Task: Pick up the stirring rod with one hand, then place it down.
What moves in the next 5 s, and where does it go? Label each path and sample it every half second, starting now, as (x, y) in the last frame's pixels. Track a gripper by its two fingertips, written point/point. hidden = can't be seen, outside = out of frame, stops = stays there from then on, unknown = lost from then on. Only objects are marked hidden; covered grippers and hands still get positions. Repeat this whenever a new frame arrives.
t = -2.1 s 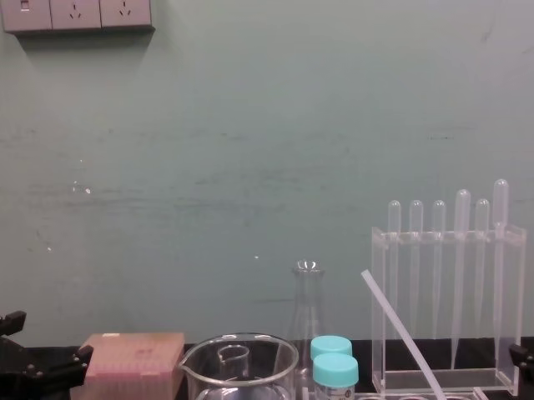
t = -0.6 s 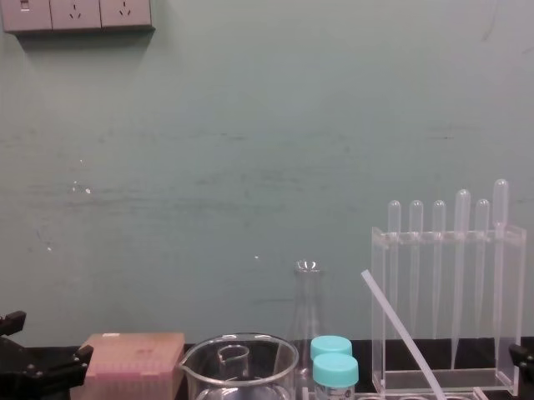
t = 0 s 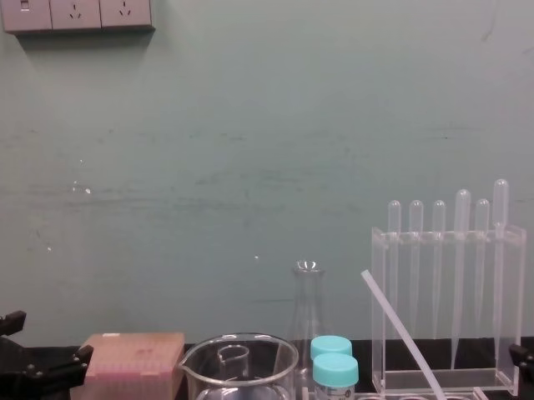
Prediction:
white stirring rod: (421, 364) (421, 364) (421, 364) (421, 364) (421, 364) (421, 364) (421, 363) (424, 361) (427, 347) (439, 285) (449, 236)
right black gripper: (515, 352)/(532, 323) (527, 261)/(532, 238) (414, 259)/(455, 231) (360, 296)/(400, 274) (360, 312)/(402, 292) (361, 313)/(400, 294) (368, 308)/(393, 297) (380, 304)/(391, 300) (388, 288)/(400, 284) (413, 220)/(425, 216) (433, 166)/(445, 162)

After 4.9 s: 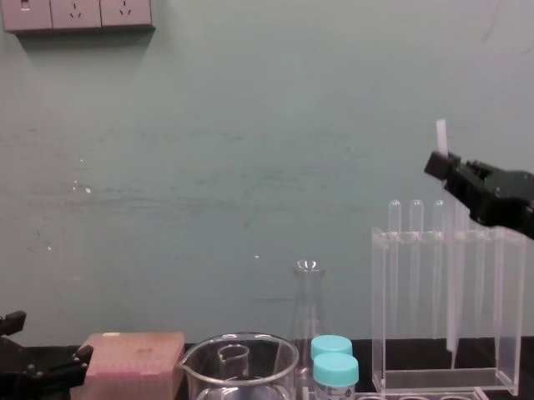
white stirring rod: (449, 236) (449, 239) (449, 241) (449, 240) (449, 240) (449, 240) (449, 240) (449, 240) (449, 240) (449, 243) (452, 260)
right black gripper: (433, 165)/(445, 162) (433, 169)/(445, 165) (433, 171)/(445, 167) (433, 170)/(445, 167) (433, 170)/(445, 167) (433, 170)/(445, 167) (433, 170)/(445, 167) (433, 170)/(445, 167) (433, 170)/(445, 167) (433, 173)/(445, 170) (432, 189)/(444, 185)

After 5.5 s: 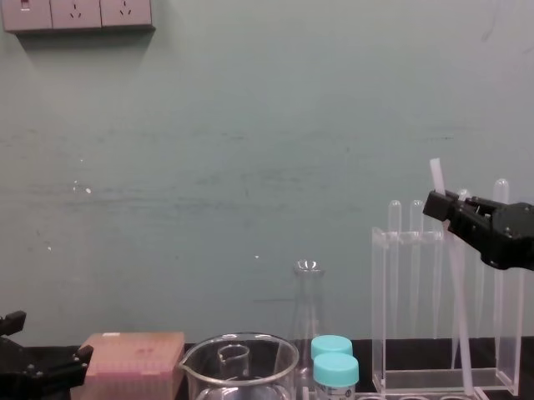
white stirring rod: (455, 277) (443, 304) (435, 328) (433, 347) (430, 354) (422, 363) stops
right black gripper: (431, 205)/(443, 200) (416, 235)/(429, 230) (407, 262)/(419, 257) (403, 284)/(415, 279) (398, 294)/(410, 285) (389, 297)/(408, 279) (393, 283)/(425, 259) (433, 219)/(478, 204) (467, 286)/(516, 272) (473, 298)/(523, 285) (473, 297)/(522, 284)

